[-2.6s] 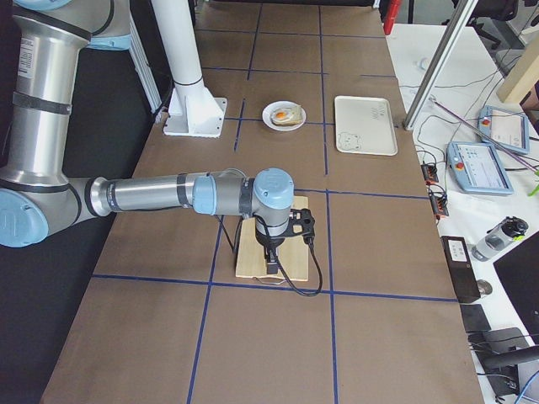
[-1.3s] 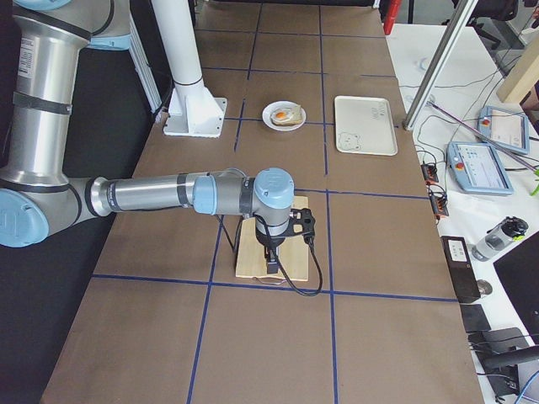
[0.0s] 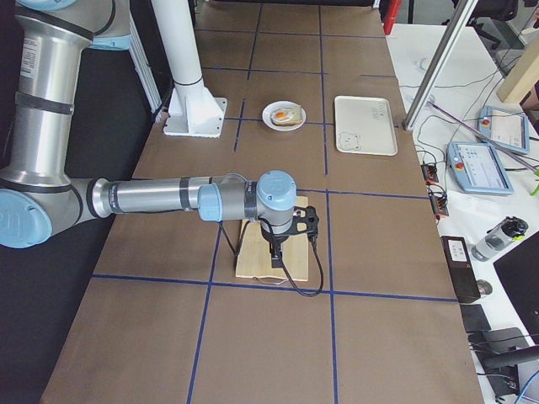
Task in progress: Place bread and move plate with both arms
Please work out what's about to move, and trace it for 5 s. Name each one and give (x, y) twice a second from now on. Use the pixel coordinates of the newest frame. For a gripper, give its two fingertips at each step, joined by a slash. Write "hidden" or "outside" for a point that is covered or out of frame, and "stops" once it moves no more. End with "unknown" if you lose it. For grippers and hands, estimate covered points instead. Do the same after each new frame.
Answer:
plain bread slice: hidden (282, 221) (282, 221) (282, 221) (282, 221) (282, 221) (282, 221) (283, 214) (284, 197) (300, 152) hidden
robot's right gripper: (275, 233)/(276, 261) (281, 226)/(283, 251) (279, 212)/(279, 236) (280, 215)/(278, 235) (282, 215)/(279, 234) (280, 216)/(278, 232) (278, 220)/(277, 228) (276, 223)/(276, 224) (277, 201)/(277, 202) (297, 154)/(297, 155) (297, 117)/(297, 118)

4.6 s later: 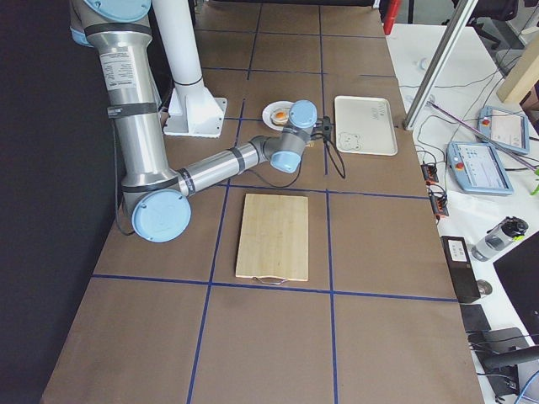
plain bread slice: (304, 141) hidden hidden hidden (290, 114) stops
robot's right gripper: (298, 144)/(298, 145) (296, 113)/(296, 113) (294, 106)/(294, 106) (288, 111)/(288, 112) (286, 114)/(286, 115) (286, 116)/(286, 117) (287, 119)/(287, 120) (288, 119)/(288, 119) (289, 119)/(289, 119) (289, 117)/(290, 123) (291, 107)/(293, 125)

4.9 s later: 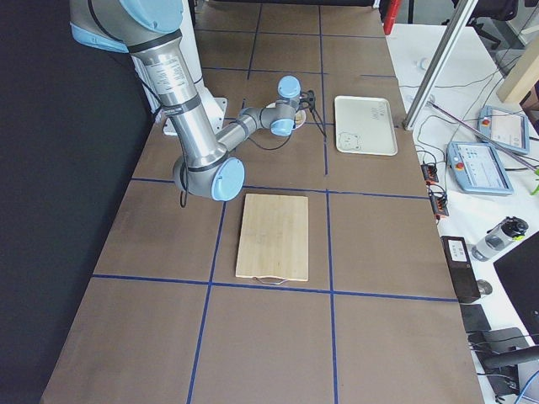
robot's left gripper: outside outside (291, 19)/(291, 22) (287, 63)/(288, 65) (283, 88)/(287, 86) (283, 96)/(288, 92) (283, 99)/(288, 94) (283, 102)/(287, 98) (281, 104)/(284, 101) (280, 108)/(283, 105) (280, 109)/(281, 108)
robot's right gripper: (291, 109)/(292, 125) (293, 119)/(294, 139) (296, 139)/(293, 159) (298, 151)/(293, 172) (297, 154)/(292, 175) stops

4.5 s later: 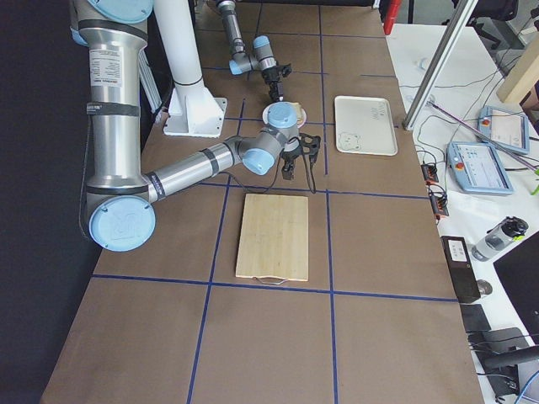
plain bread slice: (288, 113) (289, 112) (295, 110) (318, 101) (340, 97) (356, 106) (369, 113) stops
white plate with egg toast: (284, 116) (284, 116) (291, 113) (314, 106) (335, 103) (352, 112) (365, 119) stops
robot's left gripper: (280, 108)/(283, 105) (280, 109)/(282, 107) (280, 107)/(281, 107) (294, 101)/(294, 101) (327, 95)/(328, 94) (347, 108)/(348, 107) (351, 112)/(352, 112) (350, 113)/(355, 111) (351, 102)/(357, 99) (346, 69)/(351, 66) (331, 28)/(333, 32)
robot's right gripper: (297, 156)/(291, 177) (297, 157)/(291, 178) (297, 157)/(291, 178) (295, 159)/(289, 180) (291, 161)/(285, 182) (289, 161)/(282, 183) (288, 161)/(281, 183) (287, 162)/(281, 184) (287, 162)/(281, 184) (288, 168)/(282, 190) (289, 194)/(284, 217)

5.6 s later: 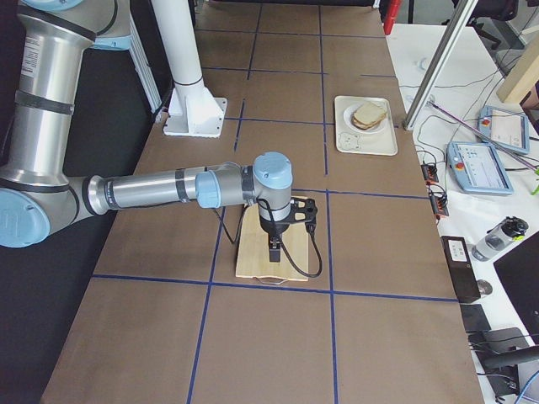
robot's right gripper: (277, 232)/(276, 259) (265, 253)/(266, 282) (259, 252)/(261, 282) (261, 251)/(263, 281) (261, 251)/(263, 281) (261, 251)/(263, 281) (260, 252)/(262, 281) (261, 251)/(263, 280) (264, 245)/(268, 274) stops

